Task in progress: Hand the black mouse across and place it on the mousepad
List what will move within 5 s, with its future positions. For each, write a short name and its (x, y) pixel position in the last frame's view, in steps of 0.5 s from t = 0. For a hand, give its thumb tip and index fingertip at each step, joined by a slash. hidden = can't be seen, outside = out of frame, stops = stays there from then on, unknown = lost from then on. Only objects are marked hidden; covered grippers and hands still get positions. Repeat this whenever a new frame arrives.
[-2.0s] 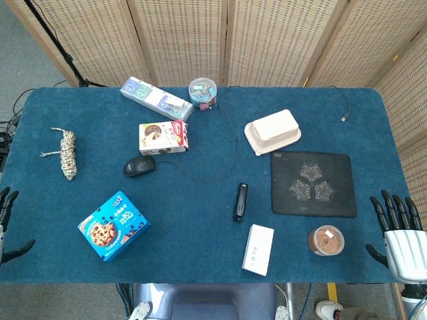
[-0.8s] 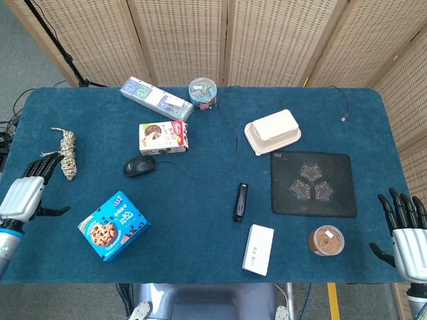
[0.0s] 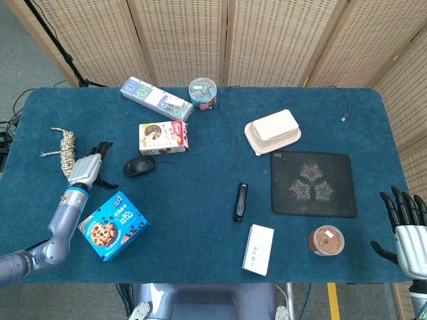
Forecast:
black computer mouse: (139, 165) (139, 165) (142, 171) (141, 173) (155, 174) (187, 182) (207, 185) (222, 191) stops
left robot hand: (118, 186)/(112, 143) (138, 184)/(134, 146) (144, 183)/(143, 156) (145, 183)/(142, 161) (161, 185)/(155, 164) (194, 193)/(187, 172) (216, 195)/(207, 175) (223, 199)/(213, 160) (222, 200)/(216, 153) (185, 179)/(169, 129) (122, 167)/(112, 113)
right robot hand: (371, 242)/(381, 193) (372, 241)/(383, 192) (373, 241)/(383, 191) (371, 242)/(381, 192) (371, 243)/(382, 193) (373, 243)/(385, 193) (376, 242)/(390, 191) (379, 241)/(393, 191) (376, 243)/(389, 193) (367, 243)/(376, 193) (362, 238)/(365, 188)

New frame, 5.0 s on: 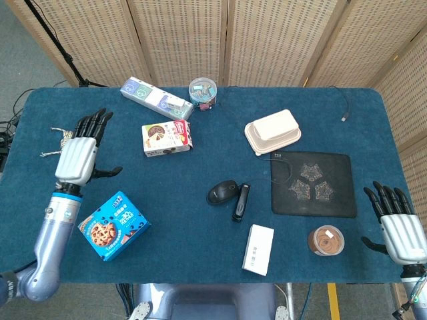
black computer mouse: (223, 192) (223, 192) (223, 192) (223, 192) (223, 192) (223, 192) (223, 192) (225, 193) (222, 189) (237, 175) (268, 171)
left robot hand: (122, 167)/(112, 113) (59, 199)/(45, 145) (40, 207)/(21, 155) (31, 207)/(7, 156) (25, 207)/(0, 157) (25, 207)/(0, 157) (27, 207)/(0, 157) (26, 207)/(0, 157) (28, 208)/(2, 157) (31, 209)/(7, 156) (36, 210)/(17, 157)
right robot hand: (362, 238)/(365, 188) (320, 219)/(306, 173) (251, 213)/(227, 171) (223, 203)/(202, 165) (213, 199)/(200, 169) (218, 199)/(207, 169) (220, 201)/(209, 179) (222, 203)/(211, 183) (221, 199)/(206, 179) (234, 185)/(220, 166) (265, 181)/(250, 164)

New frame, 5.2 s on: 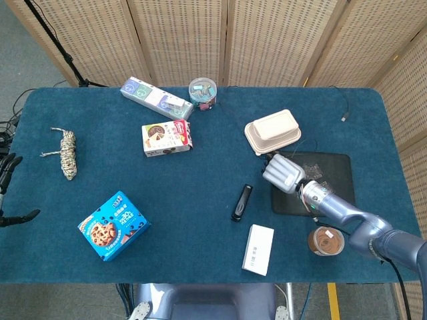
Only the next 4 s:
black computer mouse: (281, 173) (308, 171) (311, 177) stops
left robot hand: (39, 211)/(22, 157) (46, 209)/(31, 156) (51, 208)/(38, 157) (54, 208)/(42, 157) (53, 208)/(40, 157) (54, 208)/(40, 158) (55, 209)/(43, 159) (53, 214)/(43, 163) (49, 223)/(39, 172)
right robot hand: (280, 184)/(264, 169) (308, 184)/(292, 167) (310, 190)/(295, 175) (309, 194)/(295, 179) (308, 192)/(291, 177) (308, 192)/(288, 174) (311, 191)/(290, 173) (317, 188)/(293, 163) (339, 206)/(330, 166)

